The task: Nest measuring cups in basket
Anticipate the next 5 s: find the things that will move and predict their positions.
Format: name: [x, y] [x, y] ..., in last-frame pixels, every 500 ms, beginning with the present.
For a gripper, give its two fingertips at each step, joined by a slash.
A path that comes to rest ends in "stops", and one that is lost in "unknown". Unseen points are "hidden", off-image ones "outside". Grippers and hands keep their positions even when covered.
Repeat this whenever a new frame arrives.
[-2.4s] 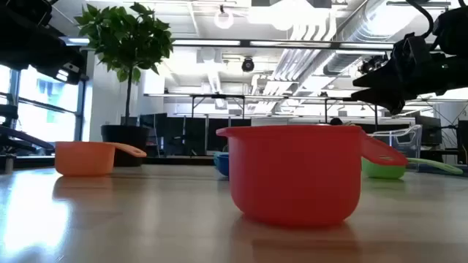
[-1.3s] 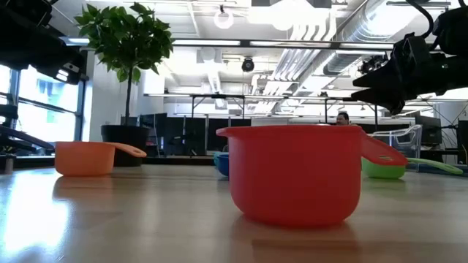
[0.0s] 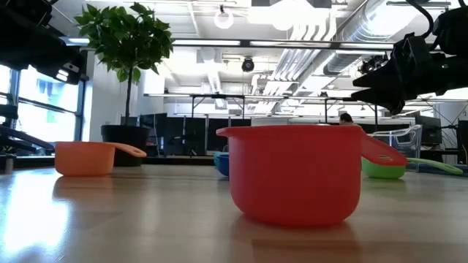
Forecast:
robot's left gripper: [74, 54]/[61, 48] [76, 55]/[64, 49] [86, 30]/[77, 18] outside outside outside [136, 0]/outside [135, 15]/[134, 7] [111, 50]/[108, 44] [95, 79]/[90, 76] [90, 93]/[83, 90]

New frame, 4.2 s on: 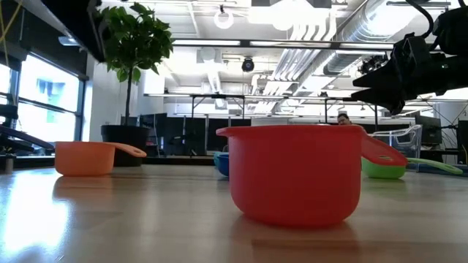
orange measuring cup: [90, 157] [90, 157] [90, 157] [90, 157] [90, 157] [91, 157] [88, 149] [74, 109] [60, 69] [45, 54] [31, 45]
robot's left gripper: [102, 63]/[98, 59] [94, 86]/[88, 83] [91, 93]/[84, 90] [78, 123]/[71, 122] [80, 135]/[72, 135] [83, 144]/[75, 144] [76, 161]/[72, 162] [87, 139]/[87, 139] [87, 66]/[87, 66] outside outside

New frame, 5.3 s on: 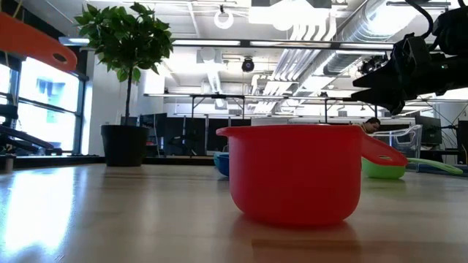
orange measuring cup: [22, 40] [18, 62] [16, 80] [15, 87] [13, 113] [15, 120] [16, 128] [16, 131] [16, 131] [22, 136] [31, 144]
purple measuring cup: [18, 136] [18, 136] [18, 136] [18, 136] [18, 136] [18, 136] [18, 136] [18, 136] [18, 136] [23, 142] [32, 152]

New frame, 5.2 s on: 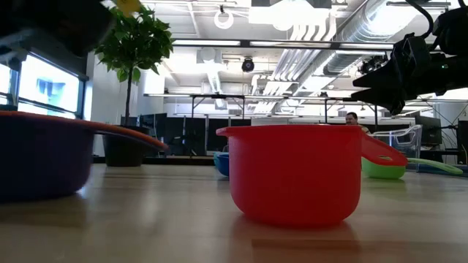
orange measuring cup: [35, 148] [64, 149] [70, 149] stops
purple measuring cup: [35, 156] [63, 156] [69, 156] stops
robot's left gripper: outside outside [20, 66]/[26, 61] [102, 31]/[108, 24] [124, 7]/outside [127, 6]/outside [122, 10]/[127, 3] stops
robot's right gripper: [352, 86]/[350, 98] [352, 86]/[350, 98] [351, 87]/[350, 98] [349, 81]/[351, 99] [363, 5]/[355, 29] outside/[338, 9] [329, 4]/[322, 32] outside/[300, 27] outside/[258, 21] [253, 64]/[241, 85] [262, 106]/[249, 124]

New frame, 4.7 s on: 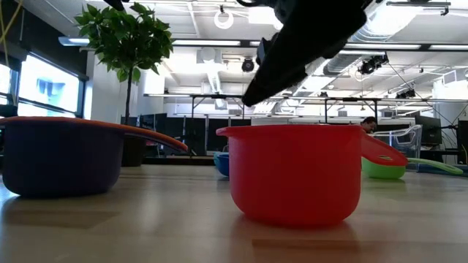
red measuring cup: [299, 172] [299, 172] [299, 172] [300, 169] [261, 120] [182, 35] [141, 15] [113, 27] [83, 53] [74, 67] [78, 75]
robot's left gripper: [123, 10]/[126, 4] [125, 10]/[129, 4] [125, 10]/[129, 4] [125, 10]/[129, 4] [125, 10]/[128, 4] [128, 14]/[132, 8] [137, 32]/[142, 29] [141, 40]/[146, 37] stops
robot's right gripper: [256, 85]/[244, 104] [269, 125]/[256, 142] [276, 141]/[267, 151] [277, 149]/[275, 152] [252, 125]/[252, 125] [184, 35]/[184, 35] outside [132, 33]/[132, 33] [111, 63]/[111, 63] [100, 70]/[100, 70] [105, 77]/[106, 78]

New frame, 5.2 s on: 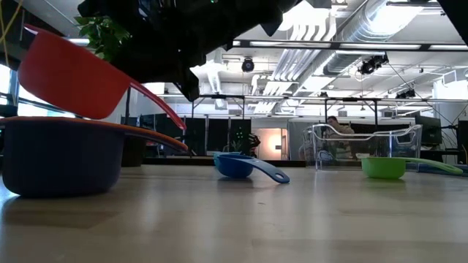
red measuring cup: [80, 78] [78, 117] [75, 139] stops
robot's left gripper: [142, 40]/[147, 37] [141, 40]/[147, 37] [141, 40]/[146, 37] [138, 41]/[143, 38] [133, 31]/[138, 28] [126, 17]/[129, 14] stops
robot's right gripper: [105, 76]/[106, 78] [104, 75]/[109, 83] [106, 74]/[113, 86] [147, 66]/[152, 76] [185, 43]/[189, 52] [218, 68]/[224, 73] [237, 74]/[242, 78] [236, 98]/[241, 102] [226, 130]/[232, 133] [234, 140]/[240, 142] [233, 154]/[240, 156]

